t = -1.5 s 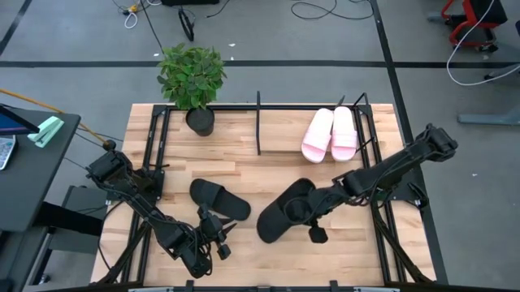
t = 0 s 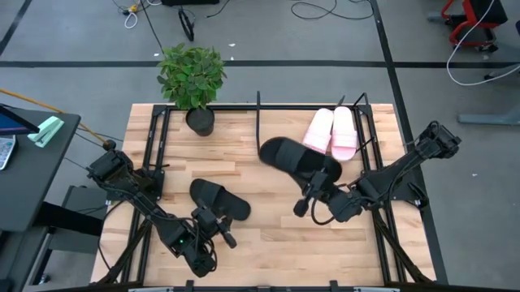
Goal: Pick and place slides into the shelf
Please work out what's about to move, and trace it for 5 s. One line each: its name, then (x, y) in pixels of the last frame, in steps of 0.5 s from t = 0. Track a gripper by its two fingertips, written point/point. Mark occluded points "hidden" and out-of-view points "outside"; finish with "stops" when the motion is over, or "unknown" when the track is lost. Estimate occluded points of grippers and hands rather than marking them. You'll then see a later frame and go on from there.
black slide sandal: (300, 161) (305, 146) (310, 131) (301, 124) (291, 122) (290, 122) (292, 124) (291, 124) (291, 125) (292, 127) (293, 129)
robot's left gripper: (236, 203)/(239, 207) (238, 202)/(241, 205) (242, 192)/(244, 194) (242, 187)/(244, 189) (239, 193)/(241, 195) (238, 199)/(239, 200) stops
robot's right gripper: (289, 172)/(289, 172) (297, 147)/(298, 147) (304, 124)/(304, 124) (298, 115)/(298, 115) (282, 112)/(282, 112) (285, 113)/(285, 114) (287, 114)/(287, 114) (287, 114)/(287, 114) (285, 118)/(285, 118) (280, 113)/(280, 113) (287, 118)/(287, 118)

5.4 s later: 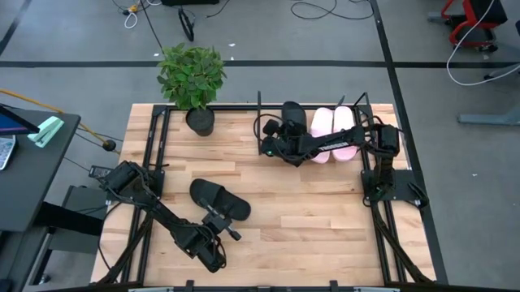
robot's left gripper: (238, 200)/(239, 201) (238, 200)/(238, 201) (238, 200)/(238, 200) (238, 200)/(239, 201) (238, 200)/(238, 201) (237, 200)/(238, 201) (238, 200)/(238, 200) (230, 201)/(232, 202) (199, 179)/(200, 179) (204, 174)/(205, 175) (220, 168)/(221, 169)
robot's right gripper: (287, 118)/(287, 118) (287, 117)/(288, 117) (287, 118)/(287, 118) (285, 119)/(288, 120) (281, 122)/(288, 123) (282, 125)/(289, 126) (283, 173)/(290, 168) (284, 195)/(291, 189) (287, 196)/(293, 189) (288, 201)/(293, 194) (289, 202)/(294, 195)

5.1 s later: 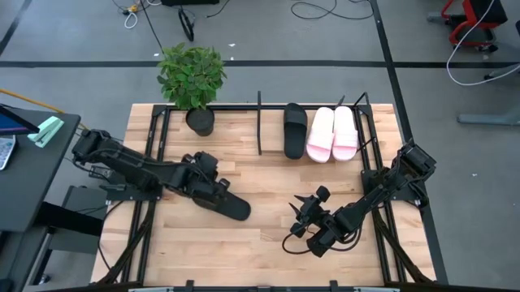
robot's left gripper: (217, 167)/(218, 167) (223, 170)/(224, 171) (209, 175)/(210, 176) (202, 191)/(203, 191) (200, 195)/(202, 195) (213, 198)/(214, 199) (222, 200)/(222, 200) (222, 202)/(222, 203) (221, 201)/(221, 201) (218, 201)/(220, 203) (213, 205)/(215, 206)

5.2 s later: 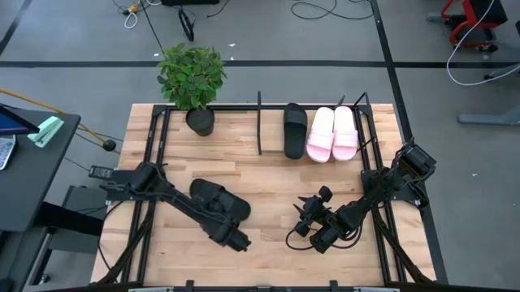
black slide sandal: (219, 200) (219, 200) (219, 200) (219, 200) (219, 203) (219, 209) (237, 216) (256, 200) (271, 162) (273, 122) (278, 122)
robot's left gripper: (212, 207)/(214, 208) (214, 203)/(218, 205) (214, 197)/(222, 201) (216, 187)/(222, 194) (210, 186)/(216, 193) (213, 192)/(213, 193) (239, 197)/(239, 198) (260, 180)/(260, 181) (283, 140)/(283, 141) (282, 108)/(282, 109) (288, 109)/(288, 110)
robot's right gripper: (294, 204)/(298, 197) (294, 204)/(298, 197) (294, 204)/(298, 197) (294, 204)/(298, 197) (294, 204)/(298, 197) (297, 206)/(301, 199) (301, 212)/(305, 205) (301, 212)/(305, 205) (300, 210)/(304, 203) (296, 202)/(301, 195) (296, 204)/(300, 197)

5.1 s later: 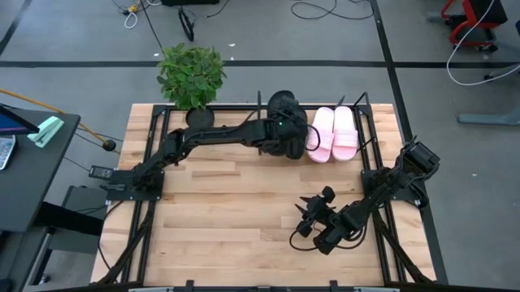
black slide sandal: (279, 122) (276, 123) (273, 123) (272, 125) stops
robot's left gripper: (288, 107)/(287, 107) (280, 101)/(280, 101) (277, 109)/(277, 109) (279, 115)/(279, 115) (282, 115)/(281, 120) (281, 112)/(279, 121) (280, 121)/(279, 132) (277, 143)/(278, 153) (265, 152)/(267, 159) (237, 156)/(241, 160) (250, 165)/(250, 166)
robot's right gripper: (295, 204)/(300, 197) (295, 202)/(300, 195) (294, 201)/(299, 194) (294, 201)/(299, 194) (294, 201)/(299, 194) (294, 201)/(299, 195) (297, 203)/(301, 197) (308, 195)/(313, 188) (313, 186)/(319, 180) (322, 177)/(323, 176) (329, 170)/(330, 170)

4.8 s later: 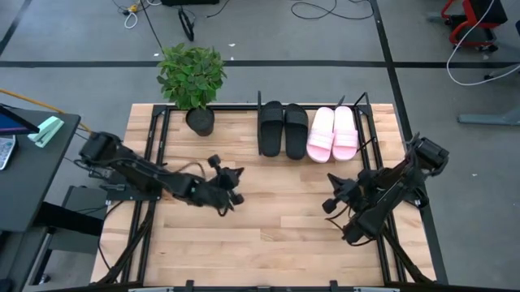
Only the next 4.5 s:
robot's left gripper: (244, 167)/(244, 167) (250, 155)/(250, 155) (226, 147)/(226, 147) (214, 148)/(214, 148) (213, 147)/(213, 147) (209, 151)/(209, 151) (206, 161)/(206, 161) (205, 169)/(205, 169) stops
robot's right gripper: (328, 174)/(328, 174) (332, 162)/(332, 162) (331, 163)/(331, 163) stops

